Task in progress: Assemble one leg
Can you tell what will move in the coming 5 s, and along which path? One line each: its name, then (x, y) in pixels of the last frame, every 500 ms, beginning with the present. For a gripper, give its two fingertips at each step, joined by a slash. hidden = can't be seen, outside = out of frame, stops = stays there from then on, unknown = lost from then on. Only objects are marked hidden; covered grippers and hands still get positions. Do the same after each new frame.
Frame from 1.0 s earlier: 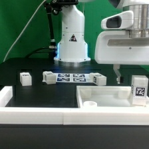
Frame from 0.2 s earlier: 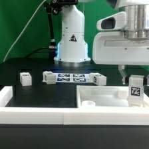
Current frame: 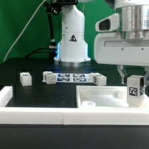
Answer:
gripper: (129, 84)/(142, 85) (133, 84)/(140, 86) (137, 84)/(138, 86) (138, 84)/(137, 87) (134, 83)/(148, 87) (128, 83)/outside (123, 84)/outside (131, 84)/(145, 85) (130, 84)/(142, 86) (131, 84)/(135, 86) (136, 83)/(134, 86)

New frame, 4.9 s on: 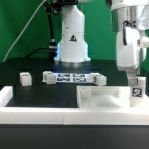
gripper: (135, 83)/(134, 86) (138, 83)/(135, 86) (138, 80)/(137, 86) (130, 80)/(144, 86) (125, 77)/outside (124, 80)/outside (125, 81)/(147, 82) (130, 81)/(143, 82) (130, 80)/(140, 83) (135, 81)/(139, 84) (135, 80)/(134, 83)

